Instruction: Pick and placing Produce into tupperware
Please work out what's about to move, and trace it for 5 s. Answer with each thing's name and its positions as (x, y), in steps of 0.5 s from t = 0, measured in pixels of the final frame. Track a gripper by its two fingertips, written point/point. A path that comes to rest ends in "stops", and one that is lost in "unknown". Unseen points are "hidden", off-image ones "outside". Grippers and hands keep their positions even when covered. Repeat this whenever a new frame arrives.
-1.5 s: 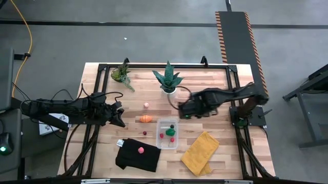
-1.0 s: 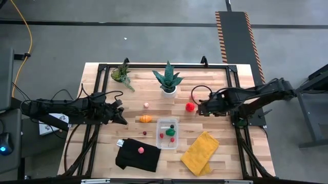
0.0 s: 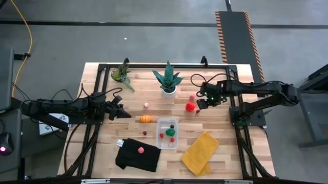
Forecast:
robot's right gripper: (202, 107)/(208, 105) (202, 107)/(208, 105) (200, 103)/(207, 102) (189, 93)/(196, 94) (188, 92)/(195, 92) (189, 92)/(197, 92) (191, 89)/(199, 91) (192, 91)/(199, 93) (190, 91)/(198, 93) stops

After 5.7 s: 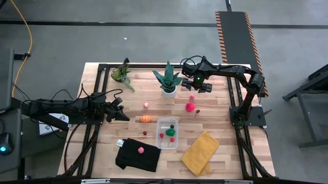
robot's right gripper: (190, 91)/(197, 93) (189, 93)/(197, 95) (190, 94)/(197, 95) (189, 94)/(197, 95) (189, 96)/(196, 97) (189, 97)/(196, 99) (189, 98)/(196, 99) (190, 98)/(195, 99) (193, 97)/(197, 98) (199, 88)/(203, 88) (190, 87)/(194, 86)

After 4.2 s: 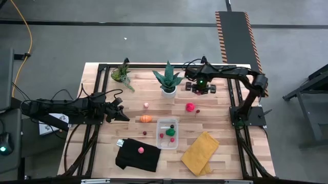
small pink fruit: (198, 93) hidden hidden hidden hidden (167, 136) (166, 137) (164, 139) (165, 143) stops
robot's right gripper: (196, 94)/(200, 95) (196, 85)/(200, 85) (186, 93)/(188, 91) (178, 113)/(179, 111) (172, 127)/(174, 123) (168, 128)/(170, 125) (167, 131)/(169, 128) (166, 135)/(169, 132) (164, 136)/(168, 131) (174, 120)/(178, 115) (183, 113)/(188, 108)

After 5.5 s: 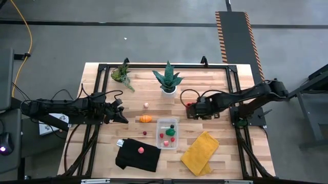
robot's right gripper: (194, 117)/(199, 117) (198, 107)/(204, 109) (197, 107)/(202, 109) (197, 108)/(202, 111) (195, 111)/(200, 114) (197, 111)/(201, 113) (197, 110)/(201, 113) stops

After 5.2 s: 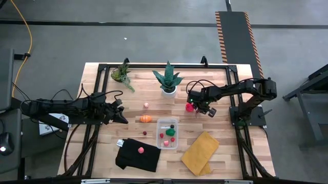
robot's right gripper: (196, 110)/(199, 112) (196, 110)/(199, 112) (196, 110)/(199, 112) (197, 113)/(199, 114) (196, 113)/(199, 114) (195, 112)/(197, 113) (179, 111)/(181, 112) (174, 114)/(175, 114) (168, 124)/(170, 123) (165, 130)/(167, 128) (167, 137)/(169, 135)

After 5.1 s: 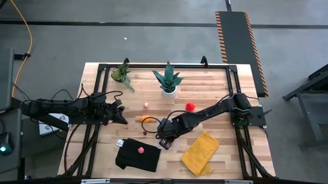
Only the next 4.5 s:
robot's left gripper: (127, 124)/(127, 124) (125, 125)/(125, 125) (122, 116)/(122, 116) (125, 112)/(123, 115) (131, 122)/(129, 126) (135, 130)/(135, 134) (138, 128)/(138, 132) (142, 125)/(142, 131) stops
robot's right gripper: (167, 138)/(168, 136) (160, 134)/(163, 130) (173, 113)/(177, 109) (196, 108)/(200, 106) (203, 110)/(206, 108) stops

